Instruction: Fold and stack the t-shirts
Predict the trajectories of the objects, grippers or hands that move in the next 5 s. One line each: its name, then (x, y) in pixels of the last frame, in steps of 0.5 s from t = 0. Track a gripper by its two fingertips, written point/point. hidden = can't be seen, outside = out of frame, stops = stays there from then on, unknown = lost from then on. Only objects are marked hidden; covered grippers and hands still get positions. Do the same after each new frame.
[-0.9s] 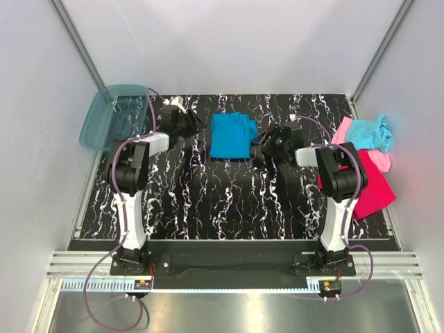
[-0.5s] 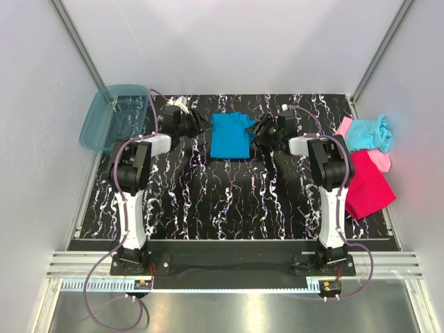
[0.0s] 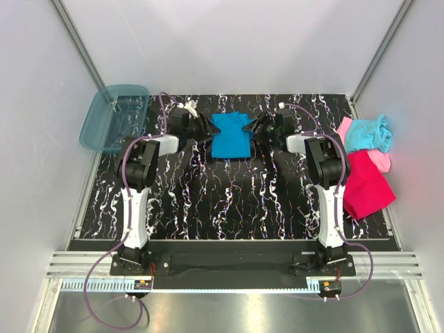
folded blue t-shirt: (232, 135) (235, 136) (235, 138) (235, 139) (235, 138) (244, 132) (290, 127) (336, 156) (347, 180) (351, 184) (357, 185)
robot's left gripper: (214, 134)/(220, 131) (220, 136)/(225, 134) (215, 141)/(225, 137) (211, 142)/(222, 138) (218, 140)/(223, 138) (224, 140)/(224, 140) (267, 109)/(267, 109) (321, 175)/(321, 175) (331, 170)/(331, 170) (332, 175)/(332, 175) (309, 170)/(321, 175)
robot's right gripper: (243, 129)/(250, 137) (241, 133)/(246, 138) (239, 133)/(246, 140) (240, 135)/(248, 142) (240, 136)/(245, 140) (247, 139)/(248, 139) (298, 102)/(298, 102) (350, 167)/(350, 167) (363, 178)/(363, 179) (365, 184)/(365, 185) (378, 177)/(379, 198)

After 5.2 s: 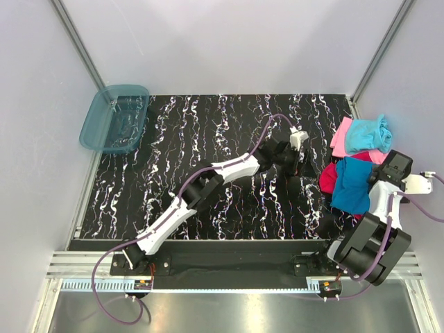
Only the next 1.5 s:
robot's left gripper: (305, 171)/(316, 176) (294, 166)/(307, 171) (216, 119)/(235, 117) (186, 137)/(208, 137)
robot's right gripper: (380, 173)/(381, 194) (373, 139)/(379, 162) (280, 135)/(295, 146) (255, 146)/(275, 150)

